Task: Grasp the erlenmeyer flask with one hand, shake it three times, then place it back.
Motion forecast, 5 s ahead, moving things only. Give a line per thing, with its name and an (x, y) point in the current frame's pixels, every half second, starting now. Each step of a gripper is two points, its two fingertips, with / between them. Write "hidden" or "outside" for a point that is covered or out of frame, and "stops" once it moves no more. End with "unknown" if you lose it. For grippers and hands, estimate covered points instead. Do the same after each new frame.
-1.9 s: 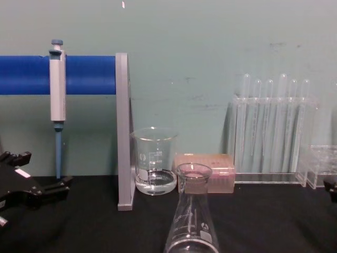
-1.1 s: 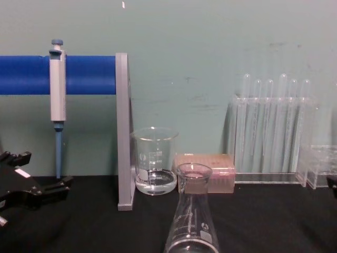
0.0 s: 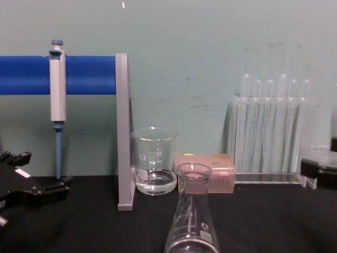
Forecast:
robot's right gripper: (304, 165)/(333, 142) (265, 182)/(288, 154) (236, 195)/(256, 163) (211, 201)/(230, 170) (195, 204)/(214, 175) (186, 205)/(205, 176) (177, 205)/(196, 176) (173, 202)/(193, 175) (170, 202)/(190, 174) stops

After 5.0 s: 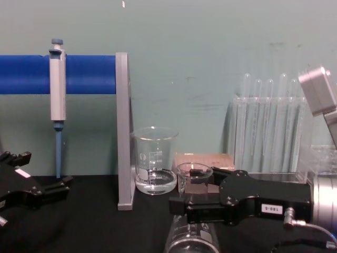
glass erlenmeyer flask: (192, 217) (192, 217) (192, 217) (200, 208) (218, 175) (246, 125) (218, 135) (218, 135) (235, 127) (253, 120) (316, 120)
robot's right gripper: (170, 201)/(190, 174) (171, 198)/(187, 176) (175, 193)/(184, 180) (176, 192)/(185, 179) (203, 134)/(216, 126) (236, 83)/(252, 77) (224, 87)/(240, 81) (157, 100)/(172, 91) (147, 102)/(162, 92) (229, 77)/(245, 72) (322, 73)/outside

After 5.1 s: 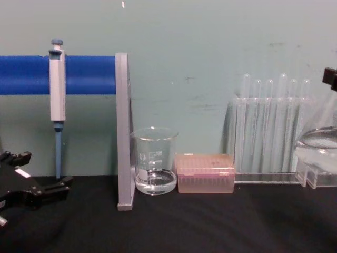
glass erlenmeyer flask: (331, 120) (298, 122) (202, 130) (209, 128) (263, 123) (285, 124) (265, 130) (219, 138) (209, 141) (208, 155) (210, 180)
robot's right gripper: (329, 74)/outside (284, 77)/(301, 73) (191, 81)/(207, 75) (181, 83)/(197, 77) (255, 71)/(271, 67) (316, 81)/(334, 78) (266, 84)/(282, 80) (204, 90)/(220, 85) (197, 94)/(213, 88) (195, 108)/(210, 101) (195, 134)/(209, 126)

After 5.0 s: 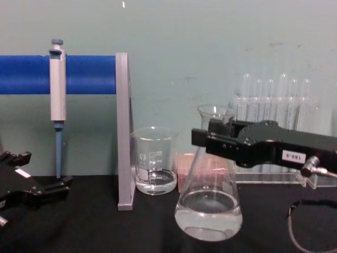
glass erlenmeyer flask: (210, 180) (212, 200) (212, 208) (209, 211) (206, 215) stops
robot's right gripper: (195, 134)/(209, 126) (196, 164)/(209, 155) (194, 173)/(206, 164) (190, 183)/(203, 173) (189, 187)/(201, 177) (188, 192)/(201, 181) (188, 193)/(201, 182) (189, 194)/(201, 183) (183, 201)/(205, 182) (181, 202)/(208, 178) (182, 203)/(209, 179)

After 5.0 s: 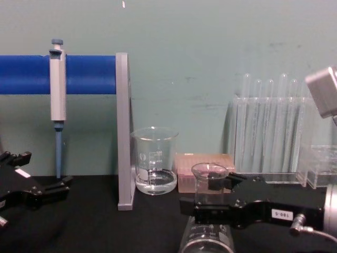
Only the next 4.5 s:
robot's right gripper: (182, 203)/(209, 179) (193, 211)/(218, 185) (239, 204)/(263, 181) (273, 134)/(307, 122) (280, 150)/(319, 139) (276, 191)/(314, 179) stops

